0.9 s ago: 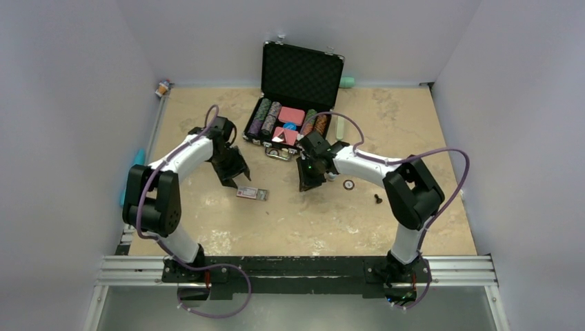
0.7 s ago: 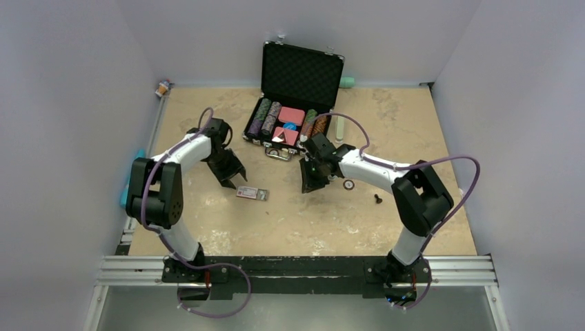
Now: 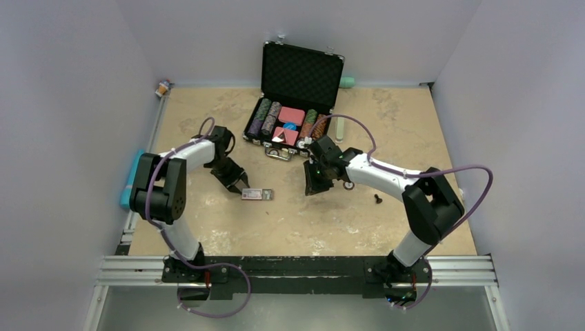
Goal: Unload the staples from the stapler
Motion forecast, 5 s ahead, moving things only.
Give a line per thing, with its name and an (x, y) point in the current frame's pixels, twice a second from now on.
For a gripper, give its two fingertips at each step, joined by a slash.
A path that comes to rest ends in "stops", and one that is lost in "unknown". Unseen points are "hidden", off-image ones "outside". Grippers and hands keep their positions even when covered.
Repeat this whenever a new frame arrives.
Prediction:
robot's left gripper: (242, 193)/(248, 187) (253, 195)/(260, 190) (252, 196)/(259, 191) (252, 196)/(258, 191) (251, 196)/(258, 192) (252, 196)/(258, 192) (252, 196)/(258, 192) (252, 196)/(258, 192) (251, 196)/(259, 191) (251, 196)/(259, 191) (248, 201)/(256, 196)
robot's right gripper: (307, 193)/(310, 193) (302, 194)/(304, 194) (289, 198)/(289, 198) (284, 199)/(284, 199) (283, 198)/(283, 198) (280, 198)/(280, 198) (276, 200)/(276, 200) (273, 201)/(273, 201) (271, 201)/(271, 201) (277, 200)/(277, 200) (285, 188)/(285, 188)

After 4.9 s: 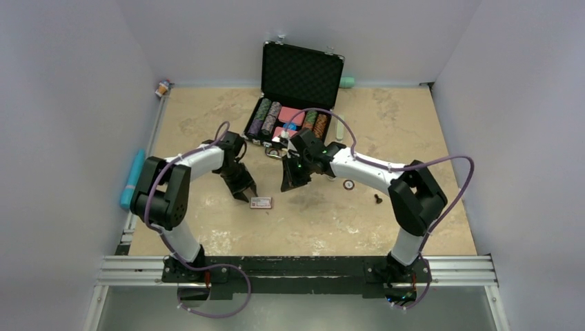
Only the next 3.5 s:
small red and white staple box: (261, 203) (272, 204) stops
robot's left gripper: (248, 201)/(256, 196) (262, 200)/(269, 195) (255, 196)/(270, 186) (240, 177)/(262, 169) (225, 159)/(250, 156) (203, 168)/(231, 166) (199, 182)/(227, 180) (199, 183)/(226, 180)
robot's right gripper: (283, 189)/(283, 189) (291, 185)/(291, 185) (292, 179)/(301, 177) (287, 166)/(307, 161) (303, 143)/(325, 136) (330, 152)/(352, 146) (337, 159)/(358, 160) (316, 178)/(339, 177)

